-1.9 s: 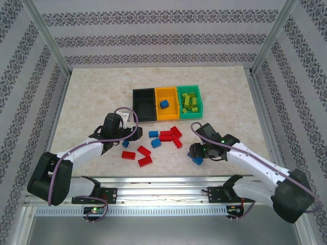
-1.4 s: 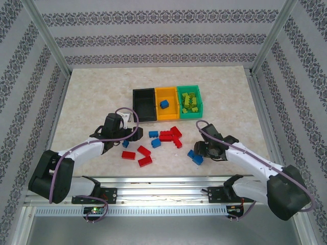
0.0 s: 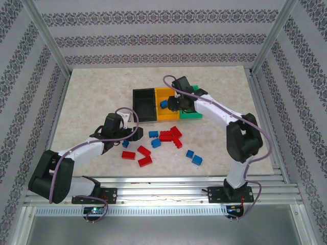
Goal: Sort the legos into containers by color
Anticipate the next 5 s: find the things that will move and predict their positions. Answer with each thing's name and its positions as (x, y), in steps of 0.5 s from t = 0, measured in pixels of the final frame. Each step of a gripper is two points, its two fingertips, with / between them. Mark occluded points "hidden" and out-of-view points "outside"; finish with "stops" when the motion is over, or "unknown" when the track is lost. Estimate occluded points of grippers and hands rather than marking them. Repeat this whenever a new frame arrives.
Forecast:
small blue brick: (190, 154) (190, 154) (190, 154) (190, 154) hidden hidden hidden hidden hidden hidden (171, 100)
robot's right gripper: (171, 105)/(177, 105) (168, 105)/(176, 104) (176, 130)/(184, 128) (189, 155)/(199, 153) (183, 155)/(193, 151) (185, 157)/(194, 152) (185, 154)/(191, 151) (173, 112)/(180, 111) (164, 93)/(173, 92) (167, 117)/(176, 115) (186, 150)/(196, 148)

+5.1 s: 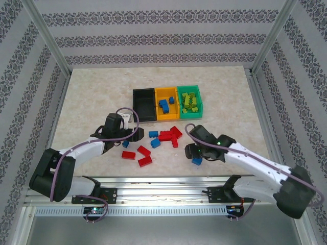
blue square brick: (197, 160) hidden hidden hidden hidden hidden hidden (165, 99) stops
robot's left gripper: (131, 131)/(142, 132) (132, 131)/(143, 132) (132, 131)/(143, 132) (132, 131)/(143, 132) (132, 131)/(143, 132) (132, 132)/(143, 133) (132, 132)/(143, 132) (132, 132)/(143, 132) (133, 132)/(144, 133) (141, 132)/(151, 133) (146, 129)/(157, 131)
robot's right gripper: (189, 152)/(198, 150) (195, 158)/(205, 158) (187, 157)/(198, 157) (187, 159)/(196, 158) (180, 142)/(186, 141) (166, 101)/(171, 101) (161, 92)/(167, 92) (161, 97)/(169, 96) (168, 117)/(177, 115) (178, 128)/(187, 126) (180, 130)/(189, 128)

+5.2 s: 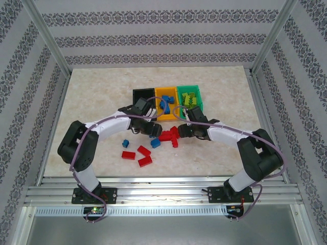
blue square brick: (153, 134) (153, 134) (152, 134) hidden hidden hidden hidden (171, 110) stops
robot's left gripper: (147, 130)/(158, 133) (149, 131)/(161, 134) (148, 132)/(157, 135) (149, 131)/(157, 133) (161, 107)/(169, 110) (166, 101)/(177, 104) (154, 119)/(165, 122) (151, 136)/(161, 141) (153, 140)/(161, 147) (152, 142)/(156, 146) (157, 134)/(161, 137)
robot's right gripper: (181, 131)/(190, 129) (181, 132)/(190, 130) (181, 132)/(190, 130) (181, 132)/(190, 130) (184, 129)/(193, 128) (187, 128)/(197, 127) (186, 127)/(196, 127) stops

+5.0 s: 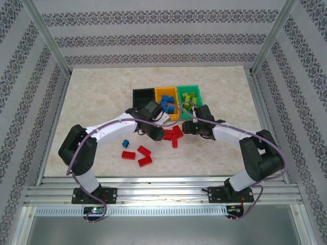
robot's left gripper: (157, 133)/(161, 136) (165, 105)/(170, 107) (164, 90)/(171, 91) (155, 100)/(165, 102) (136, 114)/(147, 116) (121, 124)/(132, 125) (120, 132)/(131, 133) (122, 142)/(129, 142) (127, 139)/(130, 139) (145, 111)/(149, 111) (156, 100)/(164, 100)

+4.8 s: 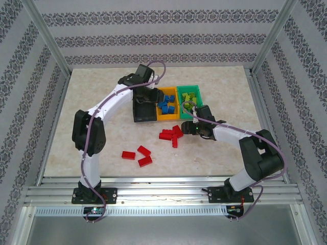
long red brick: (178, 131) (178, 131) hidden hidden (167, 119) (151, 103) (145, 102) (142, 102) stops
long red brick: (175, 141) (175, 141) (175, 140) (176, 140) (177, 142) (177, 142) (177, 142) (177, 142) (172, 135) (165, 123) (157, 113)
robot's left gripper: (155, 100)/(161, 100) (150, 109)/(158, 109) (135, 123)/(144, 124) (124, 131)/(134, 132) (123, 138)/(132, 138) (124, 138)/(133, 138) (124, 136)/(133, 137) (125, 137)/(133, 138) (125, 138)/(133, 139) stops
robot's right gripper: (184, 128)/(193, 128) (182, 128)/(192, 128) (175, 132)/(184, 131) (175, 130)/(180, 130) (169, 128)/(173, 127) (145, 104)/(150, 103) (148, 111)/(156, 110) (173, 137)/(181, 135) (175, 144)/(182, 143) (171, 136)/(174, 136) (150, 109)/(153, 108)

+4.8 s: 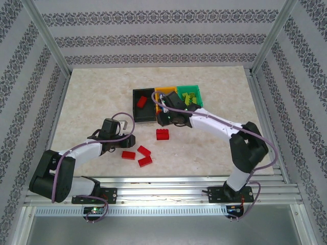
long red brick: (160, 116) (153, 109) (149, 106) (147, 107) (146, 107) (146, 107) (146, 107) (146, 107) (146, 107) hidden hidden
robot's right gripper: (160, 119)/(162, 119) (145, 100)/(149, 99) (147, 107)/(154, 106) (160, 131)/(167, 129) (157, 137)/(168, 134) (157, 137)/(170, 133) (158, 137)/(171, 133) (161, 139)/(171, 136) (154, 126)/(163, 123) (140, 108)/(150, 106) (142, 113)/(155, 109)

